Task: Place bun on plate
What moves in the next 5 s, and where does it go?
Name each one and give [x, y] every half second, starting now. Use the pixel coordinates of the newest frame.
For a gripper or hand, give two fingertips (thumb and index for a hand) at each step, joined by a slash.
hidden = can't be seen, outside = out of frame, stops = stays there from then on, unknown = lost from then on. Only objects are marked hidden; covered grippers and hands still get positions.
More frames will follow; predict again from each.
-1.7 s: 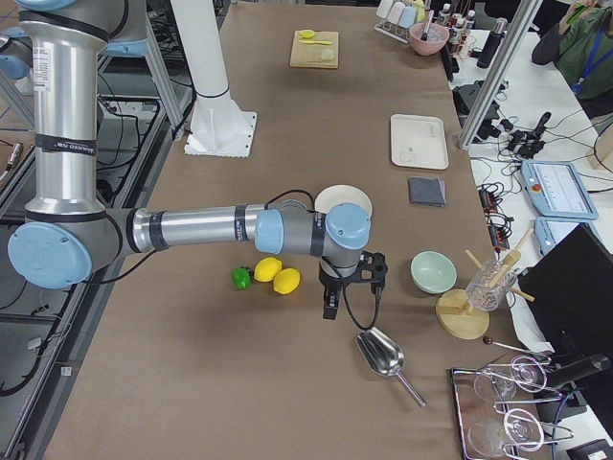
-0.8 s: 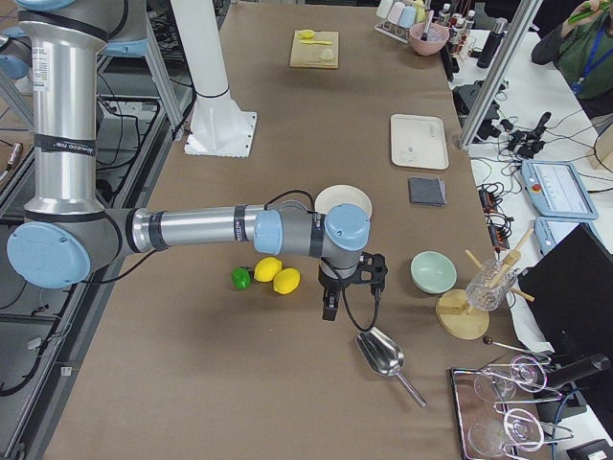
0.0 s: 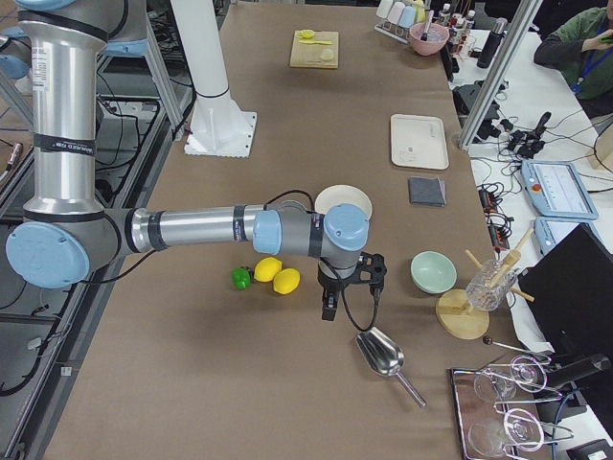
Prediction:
round cream plate: [343, 208] [343, 208] [343, 208] [343, 208] [343, 208] [343, 208] [343, 208] [343, 206] [344, 204] [344, 199] [346, 188]
seated person's hand: [611, 34]/[611, 43] [610, 32]/[611, 40] [609, 30]/[611, 37] [610, 31]/[611, 38] [610, 34]/[611, 43] [611, 54]/[608, 65] [611, 49]/[611, 60] [611, 46]/[611, 55] [611, 42]/[611, 51] stops
robot's left gripper: outside outside outside/[356, 4] outside/[358, 7] outside/[358, 7] outside/[359, 7] outside/[361, 6] stops
robot's right gripper: [330, 280]/[327, 313] [331, 279]/[328, 312] [333, 275]/[331, 308] [340, 263]/[338, 295] [351, 229]/[352, 257] [344, 222]/[346, 246] [336, 225]/[335, 248] [335, 217]/[334, 239] [336, 220]/[336, 232] [338, 221]/[338, 223] [342, 210]/[342, 211]

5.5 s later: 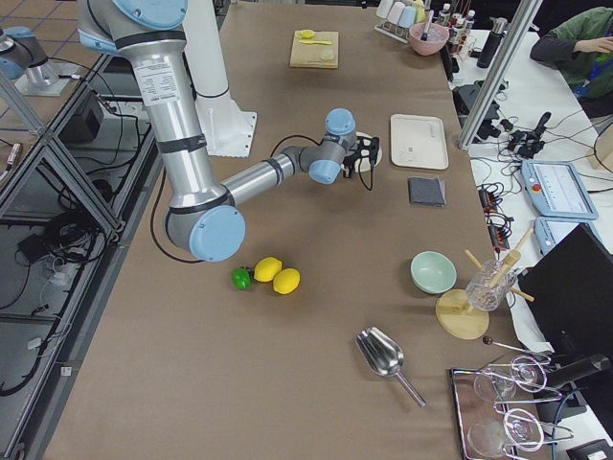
round cream plate: [356, 152] [345, 132] [340, 130] [335, 131] [331, 131] stops
seated person's hand: [611, 41]/[610, 51] [611, 46]/[609, 57] [611, 45]/[609, 56] [611, 43]/[609, 55] [611, 41]/[609, 53] [611, 44]/[609, 56] [611, 47]/[609, 59] [611, 44]/[609, 53] [611, 45]/[609, 54] [611, 48]/[609, 58] [611, 52]/[608, 64]
robot's left gripper: outside/[365, 6] outside/[366, 6] outside/[366, 6] [366, 2]/[365, 10] [359, 25]/[359, 31] [343, 38]/[343, 45] [330, 39]/[330, 47] [329, 48]/[328, 55] stops
robot's right gripper: [352, 172]/[352, 173] [343, 145]/[343, 146] [332, 142]/[332, 142] [329, 140]/[329, 144] [337, 125]/[334, 141] [345, 119]/[341, 140] stops

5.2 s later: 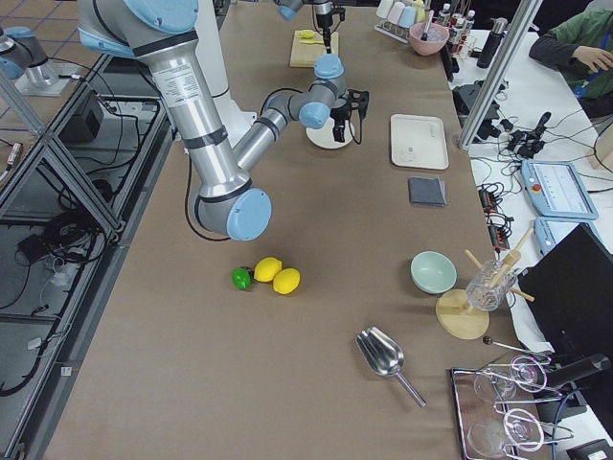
small pale bun: [329, 53] [339, 55] [346, 57] hidden hidden [326, 122] [328, 134] stops
robot's left gripper: [330, 50]/[329, 51] [336, 50]/[336, 51] [353, 57]/[353, 58] [348, 81]/[349, 83] [330, 104]/[331, 107] [327, 121]/[328, 124] [327, 126]/[329, 133] [327, 119]/[330, 130] [351, 89]/[351, 101] [377, 63]/[377, 74] [384, 24]/[381, 36]
robot's right gripper: [346, 120]/[342, 141] [346, 121]/[342, 142] [346, 122]/[342, 143] [346, 124]/[342, 144] [350, 137]/[348, 158] [355, 181]/[355, 204] [346, 214]/[348, 241] [345, 221]/[345, 249] [338, 232]/[338, 261] [331, 246]/[330, 276] [327, 269]/[325, 301]

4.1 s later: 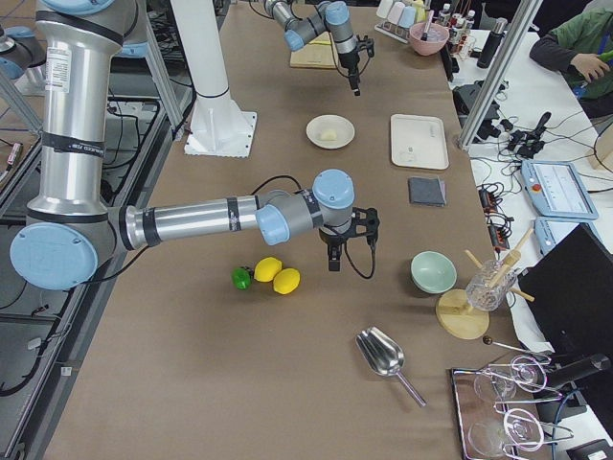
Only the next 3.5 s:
seated person's hand: [608, 65]/[602, 76] [608, 62]/[603, 72] [608, 58]/[603, 68] stops
robot's left gripper: [359, 81]/[359, 93] [381, 54]/[381, 66] [382, 12]/[379, 24] outside outside stops
robot's right gripper: [335, 236]/[335, 265] [330, 252]/[329, 283] [324, 274]/[322, 307] [323, 277]/[318, 311] [339, 265]/[335, 299] [338, 269]/[334, 302] [337, 278]/[334, 312] [337, 279]/[335, 313]

